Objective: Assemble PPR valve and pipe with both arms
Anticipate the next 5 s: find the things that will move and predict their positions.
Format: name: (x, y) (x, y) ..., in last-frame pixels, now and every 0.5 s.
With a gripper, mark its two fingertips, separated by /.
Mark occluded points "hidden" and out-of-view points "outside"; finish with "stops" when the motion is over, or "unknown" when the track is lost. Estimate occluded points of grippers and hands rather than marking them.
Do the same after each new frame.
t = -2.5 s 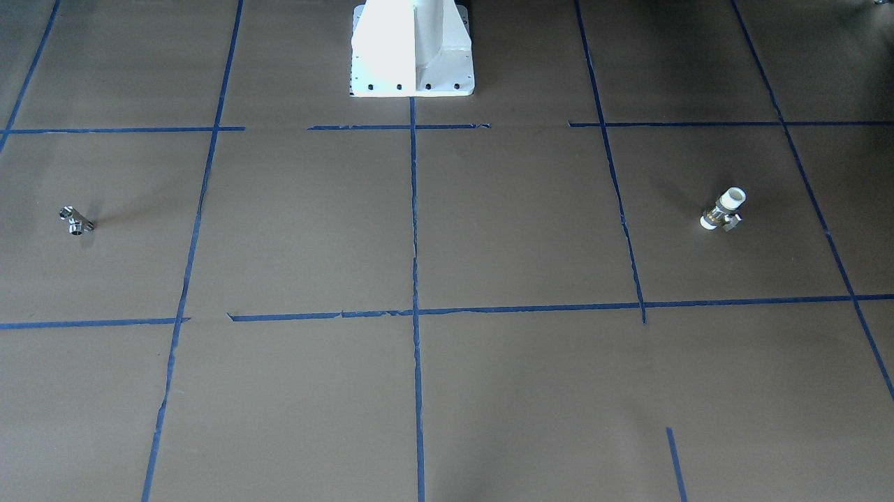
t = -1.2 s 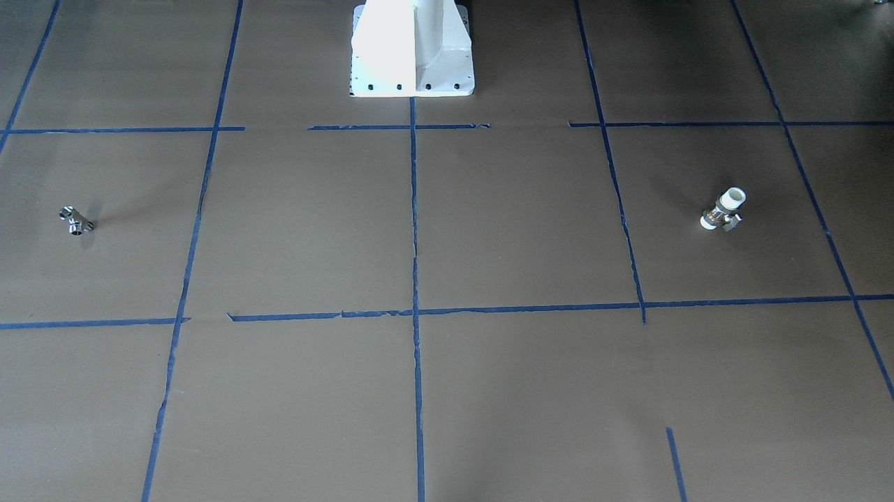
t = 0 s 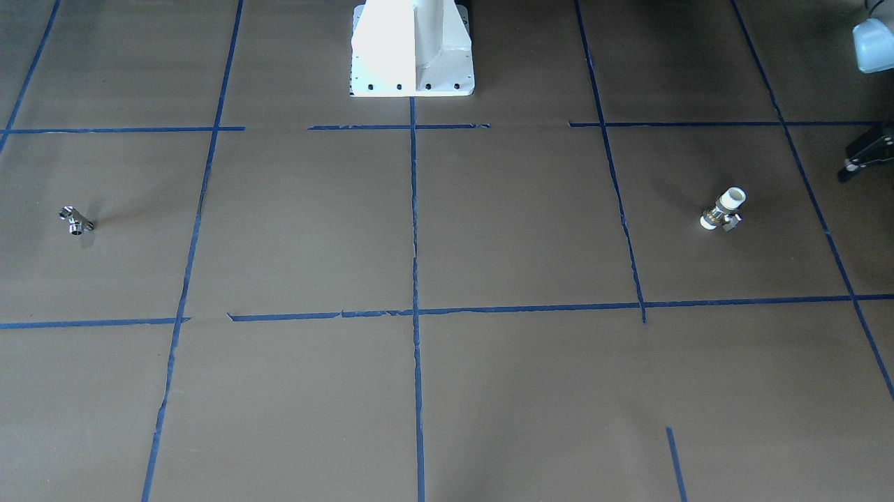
white PPR valve: (722, 209) (722, 209) (722, 209) (722, 209) (720, 209) (719, 208) (717, 208) (647, 200) (574, 193) (508, 204) (442, 217)
robot's left gripper: (850, 196)/(803, 189) (791, 197)/(746, 197) (751, 196)/(707, 198) (749, 197)/(707, 199) (735, 199)/(716, 200) (735, 199)/(718, 200) (730, 196)/(713, 197) (695, 189)/(676, 190) (587, 180)/(567, 182) (479, 192)/(459, 195) (428, 209)/(409, 212)

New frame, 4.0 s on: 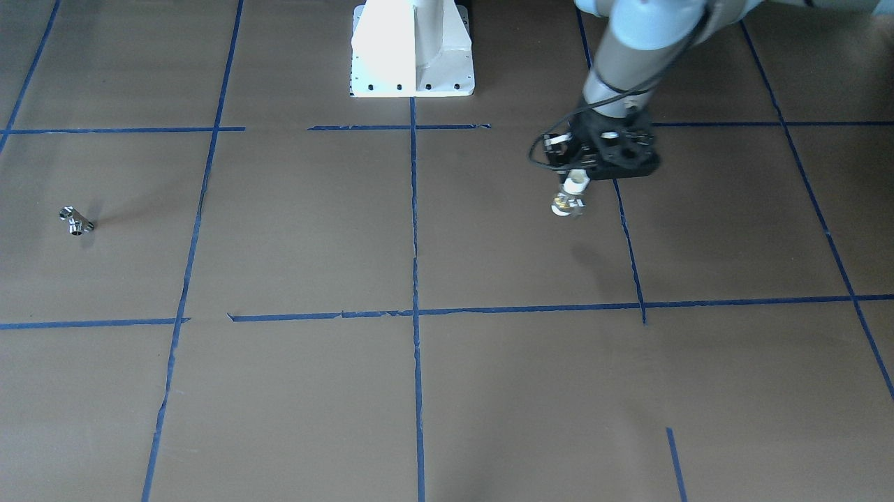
white PPR valve: (570, 192) (504, 205) (439, 217) (417, 221) stops
robot's left gripper: (580, 180)/(560, 182) (475, 193)/(456, 196) (427, 209)/(408, 212) (425, 208)/(406, 211) (425, 208)/(406, 210) (421, 210)/(402, 213) (436, 207)/(391, 213) (456, 200)/(405, 204) (574, 200)/(522, 194) (792, 200)/(736, 186) outside/(891, 153)

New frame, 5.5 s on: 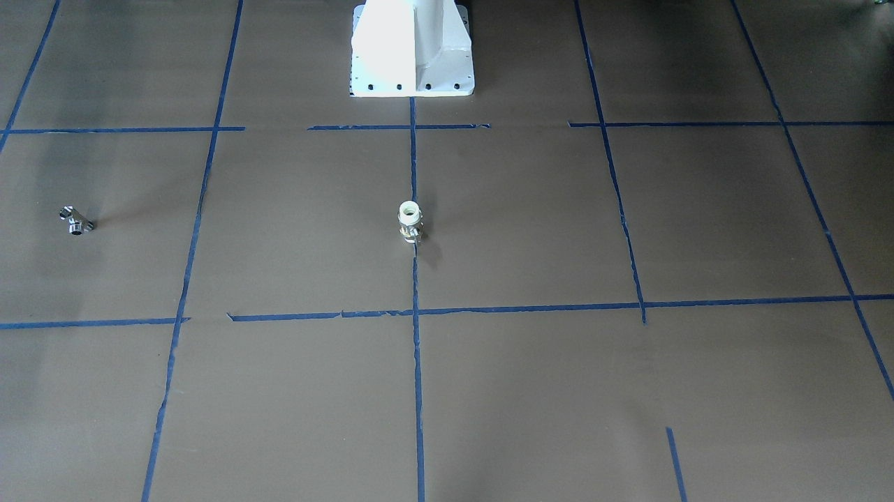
chrome metal pipe fitting: (75, 220) (75, 220) (75, 220) (75, 220) (75, 220) (77, 221) (78, 223) (167, 222) (259, 221) (321, 209) (365, 192)
robot's right gripper: outside (62, 218)/(7, 231) (88, 217)/(33, 230) (92, 211)/(39, 224) (96, 206)/(48, 219) (86, 217)/(69, 222) (89, 216)/(72, 221) (137, 224)/(119, 231) (260, 218)/(244, 221) (351, 195)/(335, 192) (396, 166)/(380, 161)

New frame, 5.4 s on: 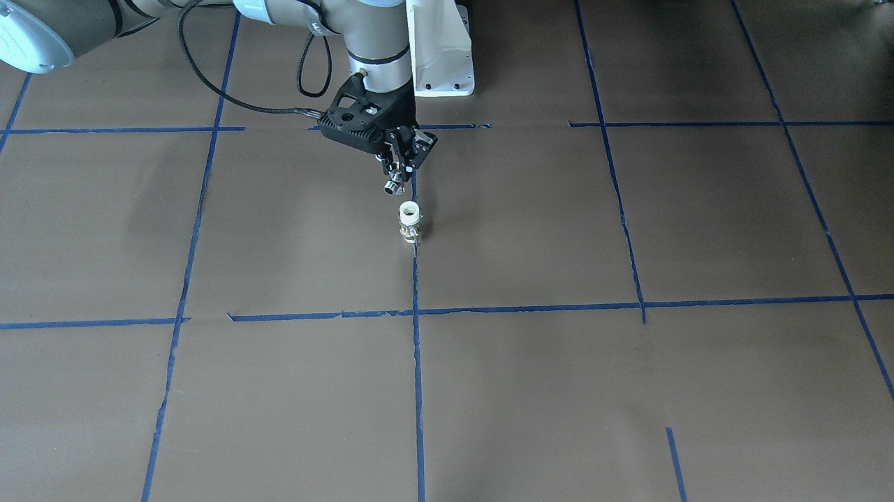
chrome metal pipe fitting: (397, 179) (401, 186) (405, 194) (408, 199) stops
robot's right gripper: (409, 168)/(393, 163) (420, 182)/(404, 177) (424, 185)/(407, 179) (422, 191)/(406, 185) (423, 191)/(407, 185) (425, 189)/(409, 183) (424, 187)/(408, 181) (423, 188)/(407, 182) (421, 192)/(404, 186) (434, 193)/(390, 177) (418, 203)/(364, 191)

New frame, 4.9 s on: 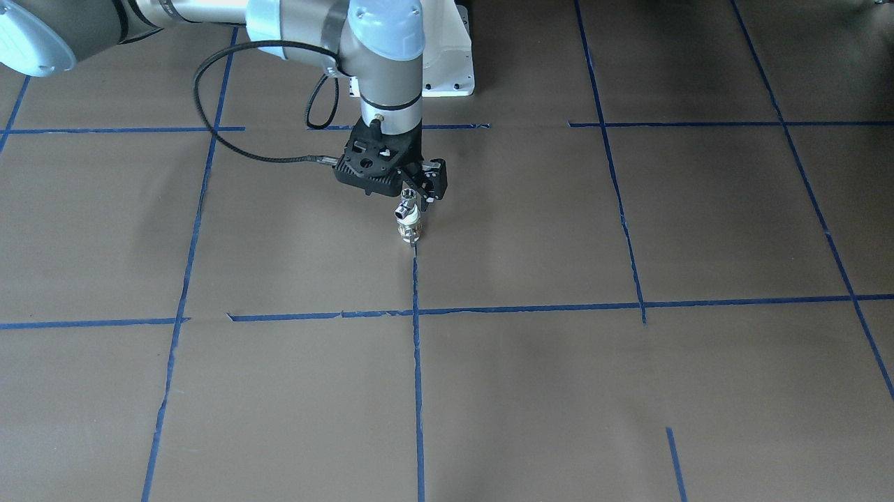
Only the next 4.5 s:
robot's right gripper: (428, 198)/(376, 184) (344, 231)/(283, 228) (132, 276)/(61, 291) outside outside outside stops

